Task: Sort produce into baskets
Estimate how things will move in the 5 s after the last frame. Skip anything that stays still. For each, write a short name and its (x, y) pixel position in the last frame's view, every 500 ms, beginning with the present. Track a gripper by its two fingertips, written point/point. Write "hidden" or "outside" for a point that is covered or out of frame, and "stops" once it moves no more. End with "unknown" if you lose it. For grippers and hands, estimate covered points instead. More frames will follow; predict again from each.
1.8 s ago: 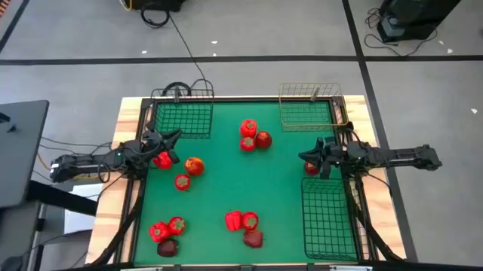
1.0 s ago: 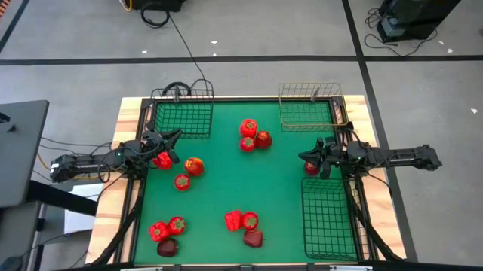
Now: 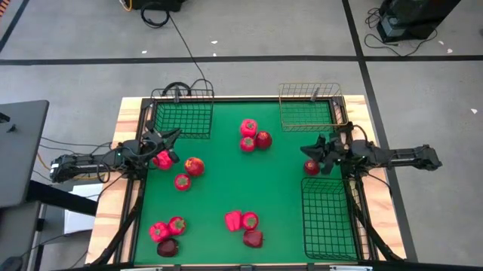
dark red apple: (312, 167) (312, 167) (312, 167) (312, 167) (312, 167) (312, 167) (313, 167) (316, 166) (319, 165) (315, 173) (313, 179)
robot's left gripper: (181, 129)/(182, 130) (181, 129)/(182, 130) (187, 138)/(188, 140) (190, 146)/(190, 148) (191, 147)/(192, 153) stops
robot's right gripper: (300, 148)/(300, 148) (304, 134)/(304, 133) (289, 144)/(292, 139) (295, 154)/(301, 149) (302, 155)/(310, 148) (302, 166)/(314, 154) (304, 172)/(317, 161) (311, 178)/(323, 167) (313, 172)/(322, 162) (284, 158)/(294, 148) (309, 174)/(316, 160)

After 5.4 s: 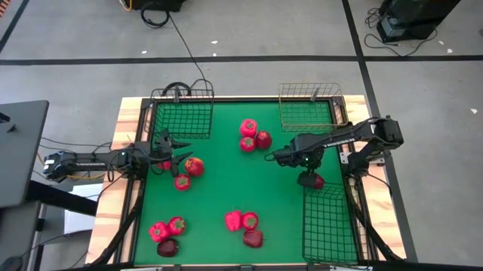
dark red apple: (315, 181) (313, 171) (310, 161) (308, 157) (308, 155) stops
black wire basket: (332, 224) (316, 219) (299, 214) (293, 212) (297, 216) (316, 231) (323, 238) (307, 231) stops
dark red apple: (254, 239) (250, 239) (247, 240) stops
robot's right gripper: (313, 178)/(317, 164) (296, 169)/(301, 157) (297, 165)/(301, 152) (283, 160)/(289, 147) (288, 194)/(292, 183) (319, 210)/(325, 199) (329, 218)/(336, 207) (300, 198)/(307, 188) (290, 197)/(294, 185) (290, 222)/(292, 213) (295, 220)/(295, 218)

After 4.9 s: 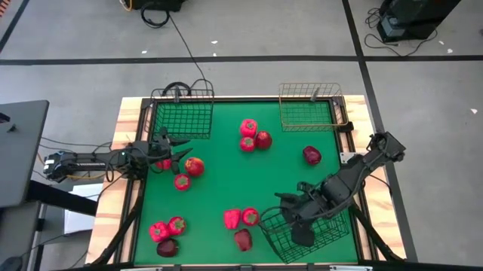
dark red apple: (312, 155) (312, 155) (312, 155) (312, 155) (312, 155) (312, 155) (312, 155) (312, 155) (320, 141) (323, 142) (324, 143)
black wire basket: (304, 230) (314, 234) (317, 230) (317, 230) (317, 229) (314, 225) (302, 207) (290, 189) (303, 174) (314, 194) (315, 209)
robot's right gripper: (294, 223)/(295, 218) (304, 218)/(304, 218) (308, 209)/(308, 208) (316, 219)/(318, 209) (320, 217)/(321, 211) (316, 210)/(316, 209) (306, 199)/(306, 198) (295, 181)/(295, 180) (312, 191)/(312, 190) (330, 235)/(330, 226) (299, 218)/(300, 211)

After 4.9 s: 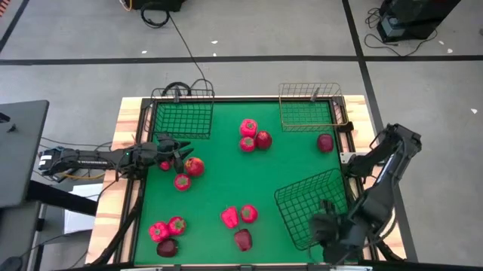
black wire basket: (314, 209) (318, 211) (321, 212) (324, 204) (328, 210) (329, 211) (329, 211) (331, 218) (332, 224) stops
robot's right gripper: (310, 239)/(310, 230) (272, 199)/(272, 197) (282, 223)/(282, 223) (325, 251)/(325, 250) (315, 236)/(315, 236) (294, 173)/(295, 172) (302, 164)/(302, 163) (311, 179)/(311, 179) (308, 147)/(314, 141) (317, 150)/(329, 143) (315, 148)/(330, 142)

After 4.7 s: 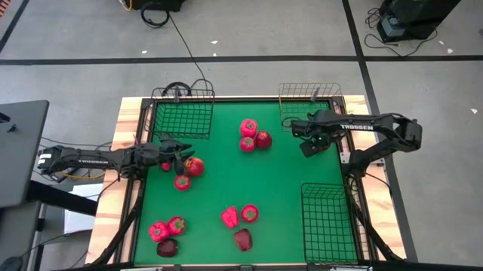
dark red apple: hidden hidden (311, 150) (306, 153) (307, 151) (308, 151) (309, 151) hidden hidden hidden (294, 108)
gold wire basket: (312, 107) (312, 109) (310, 112) (309, 115) (307, 114) (303, 112) stops
robot's right gripper: (317, 150)/(331, 143) (314, 148)/(329, 143) (306, 160)/(319, 153) (305, 171)/(316, 163) (292, 153)/(303, 146) (301, 145)/(312, 137) (305, 154)/(318, 144) (300, 156)/(313, 146) (302, 158)/(312, 149) (297, 166)/(305, 160) (282, 131)/(291, 123)

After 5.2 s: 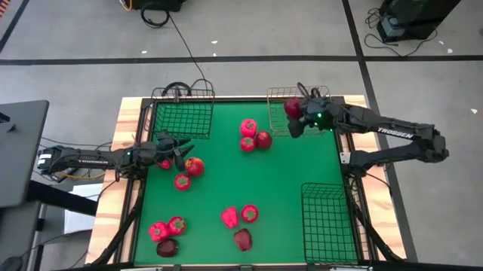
dark red apple: (294, 108) (298, 110) (301, 112) hidden hidden hidden (306, 114) stops
red apple: (263, 140) (263, 140) (263, 140) (263, 140) (263, 139) (262, 135) (270, 121) (283, 107) (285, 110) stops
robot's left gripper: (191, 140)/(195, 146) (192, 141)/(195, 146) (192, 138)/(195, 144) (191, 137)/(195, 143) (191, 140)/(194, 145) (190, 137)/(194, 142) (189, 132)/(194, 139) (192, 135)/(197, 147) (193, 133)/(197, 150) (194, 145)/(197, 163) (195, 157)/(198, 173)
robot's right gripper: (287, 118)/(298, 109) (279, 131)/(286, 115) (261, 147)/(262, 129) (260, 143)/(262, 126) (264, 145)/(263, 131) (262, 144)/(262, 133) (269, 121)/(272, 108) (281, 99)/(294, 85) (254, 120)/(265, 106) (241, 143)/(248, 127) (242, 140)/(250, 125)

